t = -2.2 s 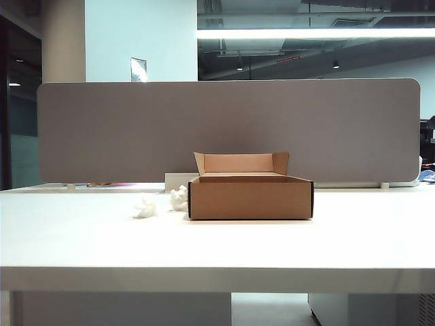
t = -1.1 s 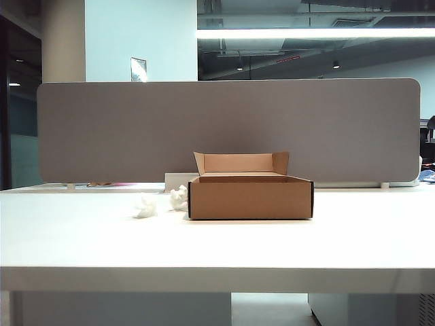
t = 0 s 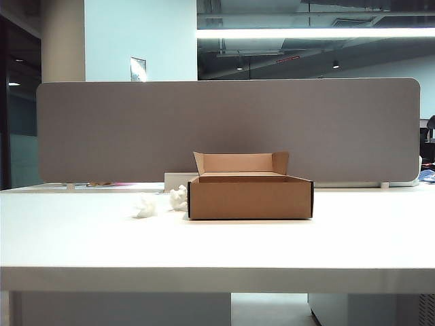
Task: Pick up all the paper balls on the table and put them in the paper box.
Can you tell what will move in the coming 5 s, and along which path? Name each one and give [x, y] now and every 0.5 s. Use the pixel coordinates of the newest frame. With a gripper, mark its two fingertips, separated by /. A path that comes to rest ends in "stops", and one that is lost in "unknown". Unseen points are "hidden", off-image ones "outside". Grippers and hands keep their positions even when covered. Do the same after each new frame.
robot's left gripper: outside outside outside outside/[1, 62] [8, 91]/[10, 91] [10, 101]/[12, 100] [10, 101]/[12, 100] [10, 101]/[12, 100] [36, 108]/[38, 108] [93, 137]/[106, 135] [131, 156]/[143, 154]
robot's right gripper: outside outside outside outside outside outside outside outside outside outside [434, 179]/[434, 179]

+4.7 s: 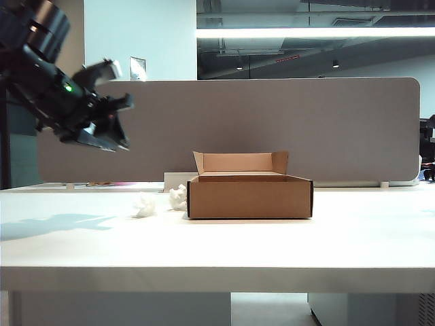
white crumpled paper ball: [145, 206] [145, 206] [145, 206] [145, 206] [145, 206] [145, 206] [149, 207] [157, 175] [200, 183] [228, 192] hidden
white crumpled paper ball: hidden [417, 160] [338, 147] [266, 144] [254, 180] [248, 195] stops
robot's left gripper: [115, 147]/[127, 145] [133, 164]/[144, 162] [134, 174]/[145, 172] [136, 184]/[147, 182] [134, 184]/[149, 181] [130, 196]/[162, 190] [141, 207]/[163, 205] [152, 188]/[154, 188] [209, 139]/[210, 139] [196, 154]/[226, 151] [153, 190]/[183, 186]
robot's right gripper: outside [414, 163]/[415, 163] [338, 148]/[339, 148] [260, 145]/[260, 145] [244, 151]/[271, 168] [246, 105]/[271, 123] [248, 104]/[274, 122] [249, 109]/[275, 127] [251, 108]/[277, 125] [255, 108]/[281, 125] [254, 108]/[281, 125]

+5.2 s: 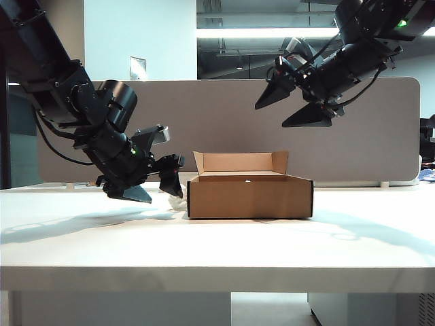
white crumpled paper ball: [181, 198] [181, 198] [184, 190] [205, 141] hidden hidden hidden hidden hidden hidden hidden
robot's left gripper: [153, 200]/[183, 196] [167, 196]/[192, 191] [182, 194]/[183, 194] [222, 146]/[223, 146] [214, 151]/[234, 146] [208, 103]/[209, 103] [206, 98]/[207, 97] [198, 69]/[200, 68] [183, 29]/[184, 28] outside outside
robot's right gripper: [254, 108]/[281, 125] [255, 108]/[281, 126] [256, 112]/[282, 130] [299, 71]/[326, 91] [346, 38]/[346, 38] outside outside outside outside outside outside

